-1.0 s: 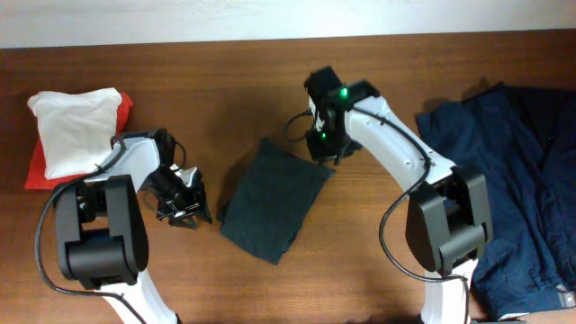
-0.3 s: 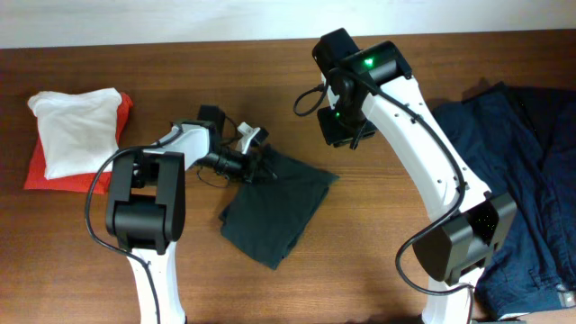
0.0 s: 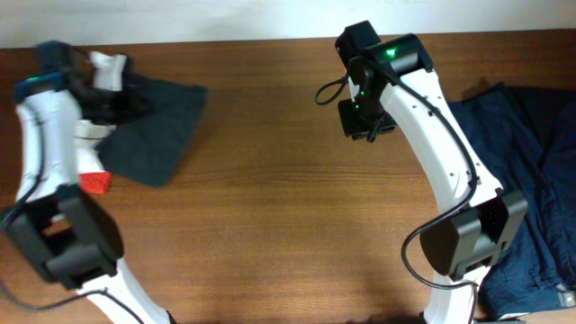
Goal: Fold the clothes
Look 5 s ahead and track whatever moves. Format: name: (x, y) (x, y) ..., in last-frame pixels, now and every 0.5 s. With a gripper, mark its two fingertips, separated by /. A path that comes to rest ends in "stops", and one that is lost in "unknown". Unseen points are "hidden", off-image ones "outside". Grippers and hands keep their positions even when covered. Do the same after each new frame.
dark green folded garment: (151, 129) (80, 126) (74, 129) (68, 132) stops
robot's left gripper: (159, 108)/(160, 108) (54, 97)/(55, 97) outside/(10, 53) (182, 144)/(225, 145) (149, 206)/(202, 213) (140, 218)/(197, 226) (141, 218)/(197, 226) (141, 218)/(197, 226) (152, 204)/(202, 205) stops
robot's right gripper: (357, 134)/(369, 131) (359, 137)/(371, 134) (353, 138)/(373, 135) (384, 166)/(426, 179) (412, 210)/(460, 212) (418, 209)/(468, 209) (404, 198)/(451, 194) stops

